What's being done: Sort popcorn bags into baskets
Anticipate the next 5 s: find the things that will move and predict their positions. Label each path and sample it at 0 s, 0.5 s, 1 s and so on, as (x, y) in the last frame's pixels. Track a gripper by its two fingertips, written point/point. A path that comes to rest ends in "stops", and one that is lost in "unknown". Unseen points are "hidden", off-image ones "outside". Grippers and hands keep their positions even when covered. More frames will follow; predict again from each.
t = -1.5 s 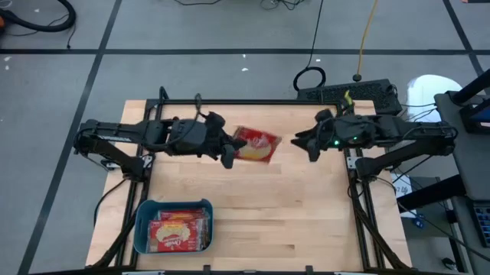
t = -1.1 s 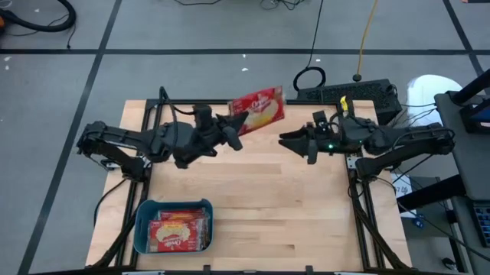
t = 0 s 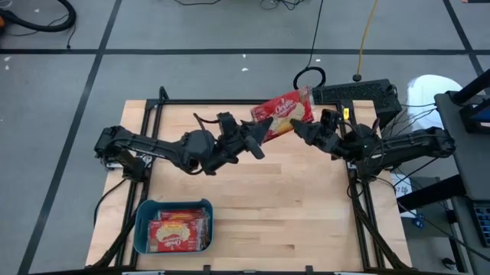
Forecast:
red popcorn bag: (283, 114) (286, 142) (290, 170) (288, 205) (276, 209) (257, 197) (250, 192) (250, 187) (245, 184) (220, 187) (186, 209)
robot's left gripper: (271, 118)/(273, 119) (260, 137)/(266, 146) (242, 149)/(244, 164) (244, 157)/(245, 175) (238, 172)/(237, 191) (227, 189)/(222, 202) (236, 191)/(231, 201) (243, 197)/(241, 200) (241, 186)/(240, 187) (222, 178)/(222, 180) (187, 209)/(187, 211)
robot's right gripper: (290, 121)/(290, 121) (300, 116)/(300, 116) (299, 167)/(299, 167) (295, 195)/(294, 195) (281, 199)/(281, 199) (263, 190)/(263, 191) (259, 189)/(258, 189) (259, 190)/(259, 190) (258, 181)/(256, 184) (269, 165)/(264, 168) (276, 173)/(272, 173)

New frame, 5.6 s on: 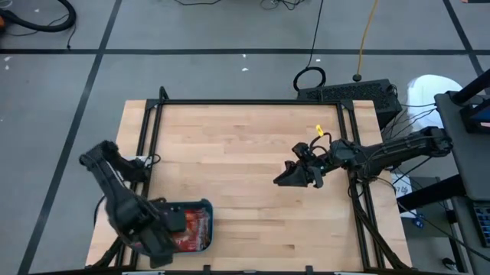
red popcorn bag: (165, 234) (169, 232) (170, 232) (167, 233) (164, 233) (169, 231) (165, 230) (178, 199) (185, 169) stops
robot's left gripper: (168, 237)/(168, 238) (175, 230)/(175, 232) (175, 227)/(175, 229) (172, 230)/(172, 233) (169, 233)/(169, 235) (177, 223)/(177, 225) (174, 229)/(173, 236) (188, 224)/(189, 232) (197, 192)/(198, 198) (200, 171)/(200, 176) (187, 175)/(189, 179)
robot's right gripper: (278, 183)/(274, 181) (277, 184)/(273, 182) (276, 183)/(273, 182) (276, 183)/(273, 182) (276, 184)/(273, 182) (276, 185)/(273, 182) (276, 184)/(273, 182) (273, 180)/(271, 178) (274, 185)/(272, 182) (273, 184)/(272, 181) (270, 170)/(271, 169)

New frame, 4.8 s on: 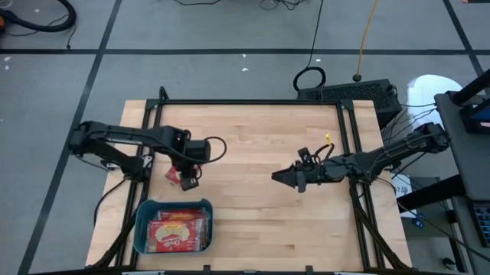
red popcorn bag: (185, 169) (185, 169) (185, 169) (185, 169) (194, 160) (211, 139) (219, 129) (231, 136) (237, 142) (242, 150) (247, 159)
robot's left gripper: (192, 173)/(193, 178) (186, 172)/(187, 176) (175, 167)/(183, 174) (176, 161)/(186, 166) (190, 157)/(190, 157) (206, 138)/(207, 138) (214, 125)/(214, 125) (226, 136)/(226, 136) (222, 137)/(225, 140) (200, 124)/(200, 139) (221, 161)/(218, 185)
robot's right gripper: (271, 177)/(272, 175) (270, 161)/(271, 161) (269, 154)/(271, 154) (269, 151)/(271, 151) (269, 152)/(271, 151) (260, 146)/(262, 146) (235, 136)/(238, 135) (234, 132)/(238, 131) (238, 136)/(238, 136) (240, 150)/(240, 151) (250, 173)/(250, 174)

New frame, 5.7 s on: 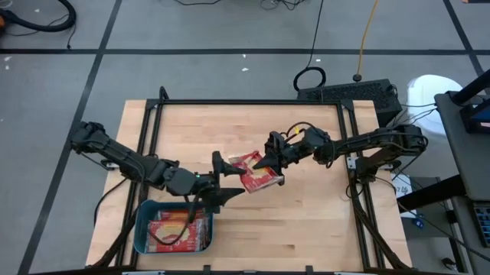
red popcorn bag: (256, 171) (243, 170) (231, 168) (199, 177) (182, 203) (170, 231) (175, 233) stops
robot's left gripper: (247, 172)/(245, 190) (247, 168)/(247, 171) (234, 169)/(234, 170) (194, 178)/(194, 180) (172, 189)/(172, 190) (173, 224)/(173, 226) (173, 235)/(173, 236) (170, 230)/(171, 233) (173, 240)/(173, 249) (169, 238)/(170, 252) (171, 181)/(171, 182)
robot's right gripper: (254, 169)/(254, 170) (251, 162)/(251, 163) (251, 136)/(248, 144) (251, 131)/(247, 137) (250, 142)/(247, 148) (248, 161)/(246, 166) (249, 172)/(247, 175) (250, 181)/(249, 183) (251, 181)/(249, 183) (250, 179)/(248, 180) (251, 178)/(250, 176)

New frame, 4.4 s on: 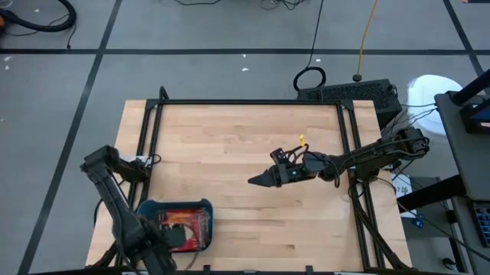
robot's left gripper: (167, 241)/(168, 255) (174, 192)/(173, 193) (157, 134)/(158, 135) (150, 125)/(150, 125) (162, 140)/(162, 140) (163, 143)/(163, 143) (162, 140)/(162, 140) (173, 150)/(173, 150) (185, 154)/(185, 154) (189, 145)/(189, 146) (189, 141)/(189, 141)
robot's right gripper: (250, 179)/(248, 181) (252, 179)/(250, 176) (263, 164)/(263, 164) (277, 146)/(277, 146) (275, 140)/(275, 140) (289, 142)/(289, 142) (299, 142)/(299, 142) (301, 143)/(301, 143) stops

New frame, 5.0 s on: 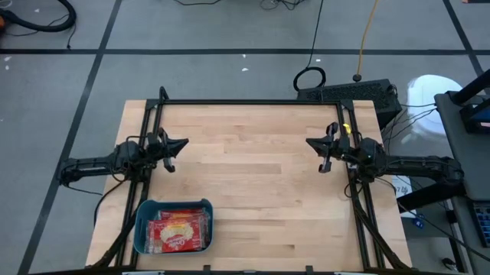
robot's left gripper: (189, 141)/(189, 141) (190, 143)/(190, 143) (190, 143)/(190, 143) (190, 143)/(190, 143) (192, 153)/(192, 153) (192, 161)/(192, 161) (192, 163)/(192, 163) stops
robot's right gripper: (304, 142)/(304, 142) (305, 151)/(305, 151) (307, 160)/(307, 160) (306, 168)/(306, 168) stops

